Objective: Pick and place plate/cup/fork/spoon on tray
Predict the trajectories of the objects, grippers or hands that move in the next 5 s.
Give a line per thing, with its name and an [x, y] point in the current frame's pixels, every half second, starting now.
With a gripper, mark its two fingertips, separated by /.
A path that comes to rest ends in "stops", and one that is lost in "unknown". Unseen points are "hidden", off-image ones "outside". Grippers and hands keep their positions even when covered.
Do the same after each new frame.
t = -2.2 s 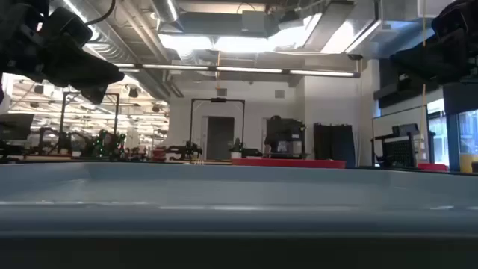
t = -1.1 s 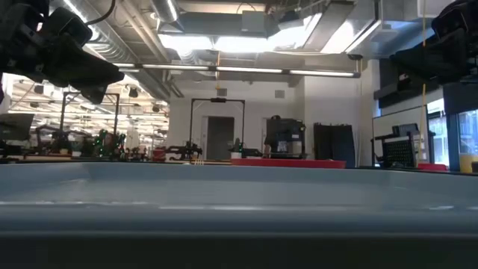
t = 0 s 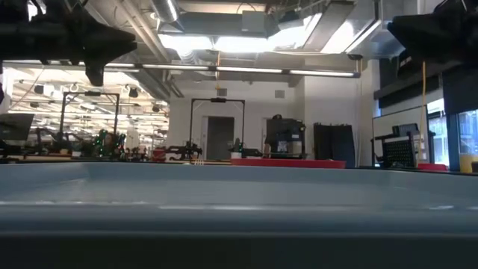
red plate: [288, 164] [288, 164] [288, 164] [288, 164] [288, 164] [290, 165] [292, 165] [288, 152] [277, 120] [266, 88] [259, 98]
robot's left gripper: [137, 44]/[136, 38] [139, 35]/[139, 30] [150, 60]/[151, 55] [150, 60]/[151, 56] [150, 61]/[151, 56] [150, 70]/[151, 66] [150, 70]/[151, 66] [150, 70]/[151, 66] [150, 70]/[151, 66] [150, 74]/[151, 70] [150, 77]/[150, 73]
robot's right gripper: [400, 18]/[395, 22] [389, 6]/[386, 11] [341, 37]/[343, 39] [320, 110]/[322, 111] [321, 148]/[323, 149] [320, 158]/[325, 159] [324, 159]/[329, 160] [333, 172]/[339, 173] [325, 168]/[326, 168] [286, 109]/[286, 109] [274, 97]/[274, 97]

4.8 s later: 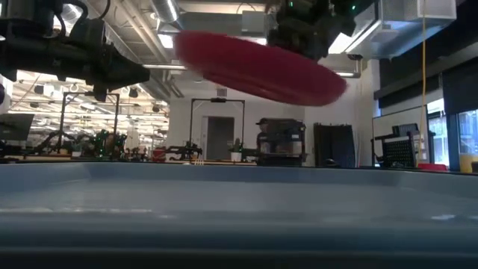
red plate: [260, 69] [259, 142] [254, 163] [248, 170] [244, 175] stops
robot's left gripper: [150, 77]/[150, 73] [150, 76]/[150, 73] [150, 76]/[150, 72] [150, 76]/[150, 72] [150, 75]/[150, 72] [143, 23]/[139, 16] outside outside outside outside outside
robot's right gripper: [272, 93]/[272, 93] [285, 125]/[285, 125] [286, 148]/[287, 149] [292, 152]/[294, 154] [266, 132]/[267, 134] [273, 91]/[275, 91] [343, 103]/[344, 102] [354, 112]/[355, 111] [349, 113]/[351, 112] [345, 114]/[347, 113] [344, 114]/[345, 113]

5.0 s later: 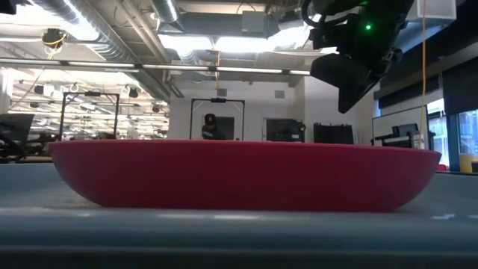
red plate: [244, 175] [244, 175] [244, 175] [244, 175] [244, 175] [244, 175] [244, 175] [244, 175] [244, 174] [234, 173] [224, 173]
translucent red cup: hidden hidden hidden hidden [79, 12] [172, 19] [286, 36] [323, 66] [327, 104] [324, 111] [322, 118]
robot's left gripper: outside outside outside outside outside [188, 3]/[188, 3] [275, 46]/[275, 46] [318, 66]/[318, 66] [306, 102]/[307, 102] [301, 109]/[301, 109] [298, 111]/[298, 111]
robot's right gripper: [344, 114]/[345, 113] [343, 114]/[345, 113] [343, 114]/[345, 113] [341, 114]/[343, 114] [351, 118]/[352, 117] outside outside outside stops

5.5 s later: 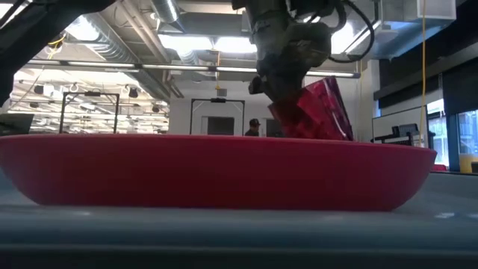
translucent red cup: [319, 126] [321, 130] [323, 134] [321, 136] [320, 136] [320, 136] [322, 136] [332, 136] [342, 135] [348, 135] [353, 135]
robot's left gripper: [297, 122]/[297, 122] [295, 123]/[297, 122] [303, 120]/[307, 117] [303, 121]/[308, 118] [297, 82]/[302, 76] [252, 113]/[252, 113] [276, 117]/[276, 117] [294, 118]/[295, 118] [308, 117]/[308, 117] [293, 122]/[293, 122] [316, 114]/[316, 114]

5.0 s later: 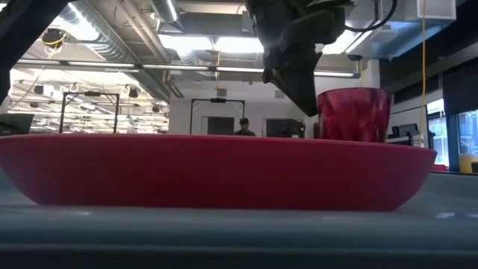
robot's left gripper: [316, 114]/[316, 114] [320, 112]/[320, 112] [216, 92]/[216, 92] [177, 85]/[177, 85] [172, 96]/[172, 96] [198, 118]/[198, 118] [198, 118]/[198, 118] [182, 124]/[186, 124] [179, 147]/[185, 147] [176, 169]/[183, 169] [179, 174]/[186, 174]
robot's right gripper: outside outside outside outside outside [315, 10]/[316, 9] [334, 99]/[334, 98] [361, 156]/[361, 156] [375, 184]/[375, 184] stops

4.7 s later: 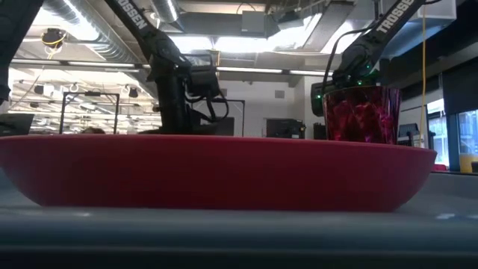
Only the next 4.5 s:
fork with orange-red handle: hidden hidden hidden hidden hidden [119, 132] [107, 129] hidden [51, 188] [51, 189]
spoon with orange-red handle: hidden hidden hidden hidden hidden [115, 134] [102, 130] hidden [45, 190] [45, 191]
robot's left gripper: [180, 171]/[187, 171] [176, 180]/[184, 181] [183, 174]/[183, 174] [181, 165]/[181, 165] [175, 144]/[175, 144] [140, 140]/[140, 140] [103, 148]/[104, 147] [77, 181]/[77, 181] [69, 182]/[80, 182] [77, 155]/[89, 155]
robot's right gripper: [374, 186]/[374, 186] [374, 186]/[374, 186] [375, 186]/[375, 186] [375, 186]/[375, 186] [375, 186]/[376, 186] [377, 186]/[377, 186] [379, 186]/[379, 186] [384, 184]/[385, 184] [383, 182]/[383, 182] [381, 182]/[382, 182]

